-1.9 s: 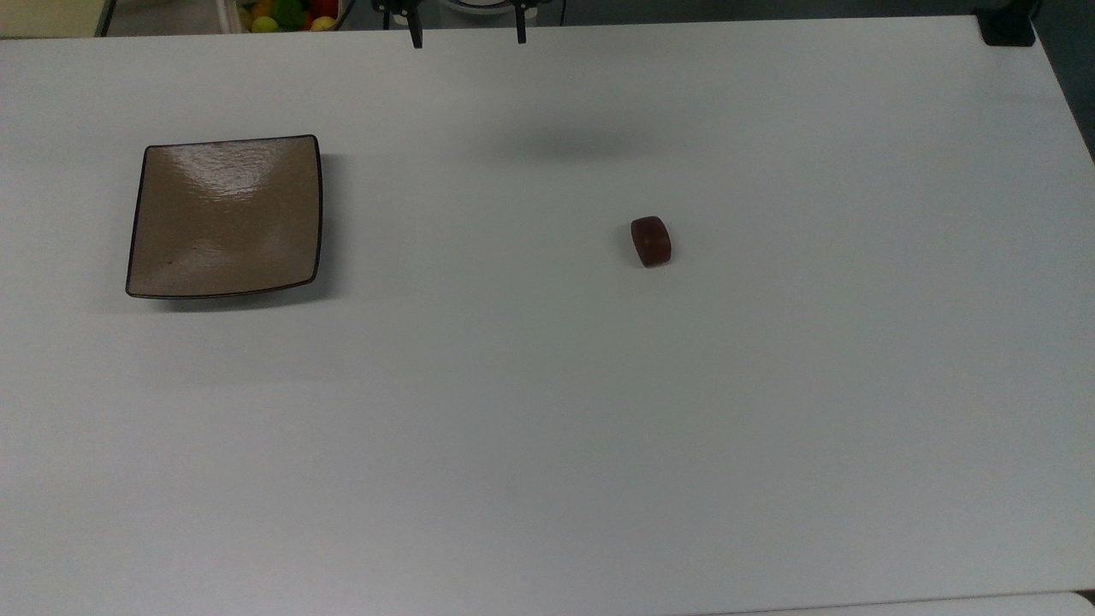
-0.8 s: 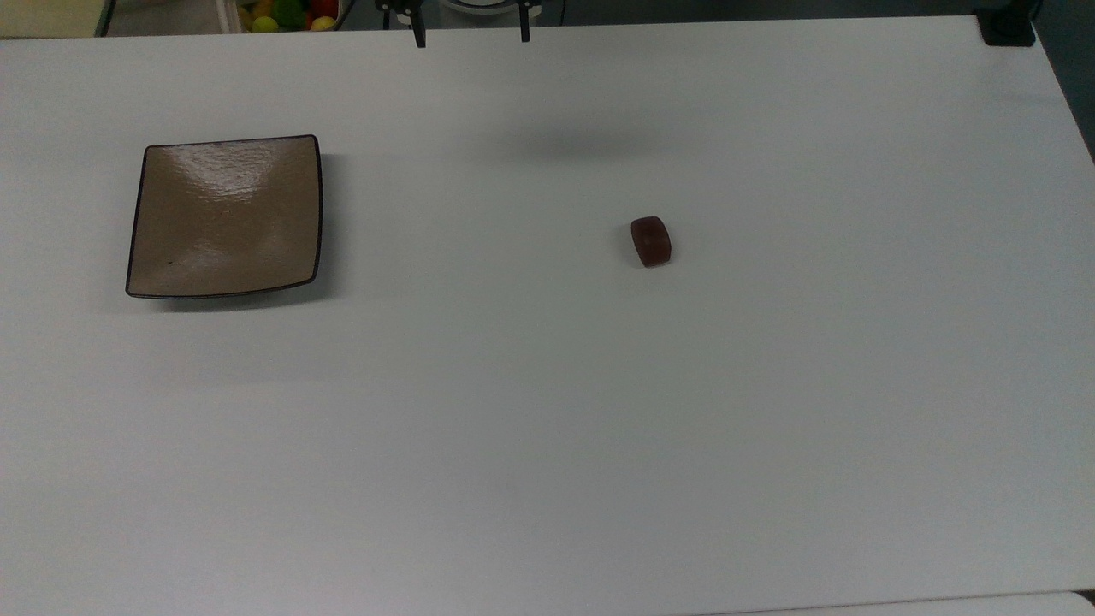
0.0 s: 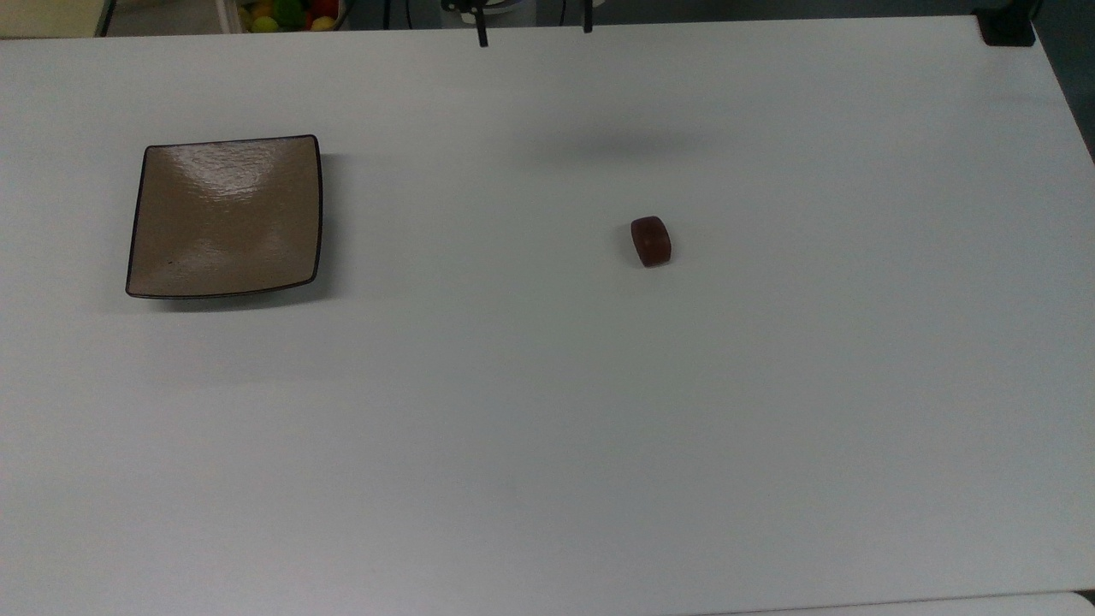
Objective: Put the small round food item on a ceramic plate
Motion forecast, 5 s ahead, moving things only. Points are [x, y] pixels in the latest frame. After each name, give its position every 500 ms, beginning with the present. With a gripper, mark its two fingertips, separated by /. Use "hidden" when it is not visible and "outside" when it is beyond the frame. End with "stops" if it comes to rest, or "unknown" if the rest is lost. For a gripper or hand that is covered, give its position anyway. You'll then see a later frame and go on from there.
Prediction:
small dark brown round food item: [652, 241] [652, 241] [652, 241] [652, 241] [652, 241] [652, 241] [650, 241] [649, 240] [604, 175] [525, 86] [430, 73]
black two-finger gripper: [484, 44]/[589, 31] [577, 127]/[672, 107] [603, 191]/[689, 174] [605, 223]/[685, 209] [607, 245]/[681, 233] [615, 244]/[677, 236] [635, 243]/[662, 238] [635, 238]/[661, 233] [590, 165]/[616, 161] [507, 70]/[537, 65] [410, 56]/[442, 50]

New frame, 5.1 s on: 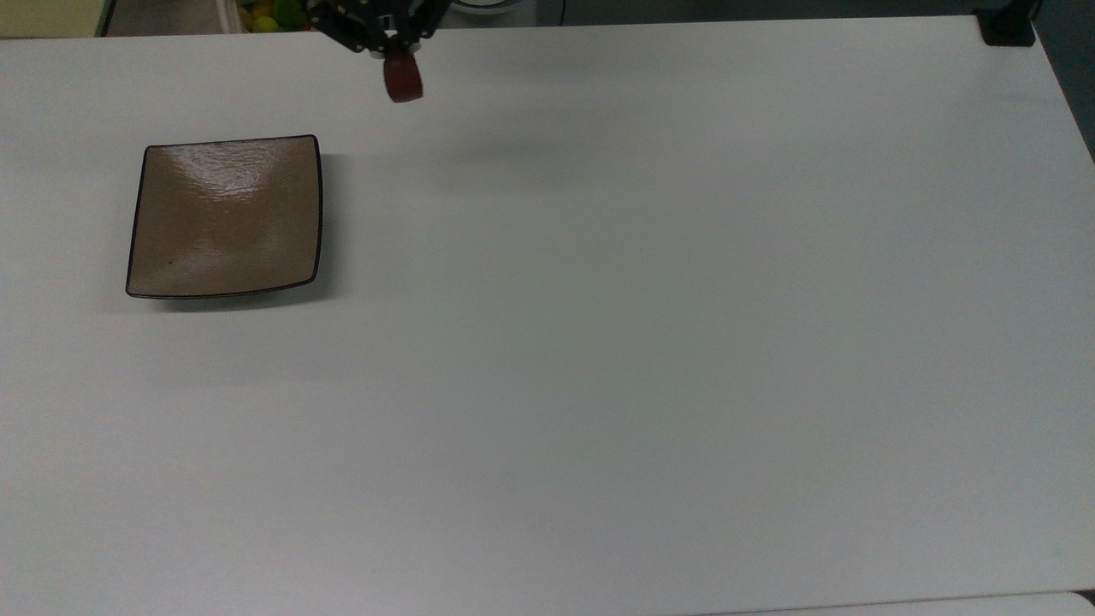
small dark brown round food item: [402, 74] [274, 109] [212, 175] [228, 219] [239, 226] [253, 223] stops
black two-finger gripper: [381, 56]/[414, 51] [257, 95]/[288, 92] [196, 167]/[226, 163] [212, 212]/[243, 207] [220, 220]/[251, 214] [209, 230]/[271, 219] [197, 230]/[282, 217] [193, 168]/[284, 157] outside outside [421, 29]/[527, 15]

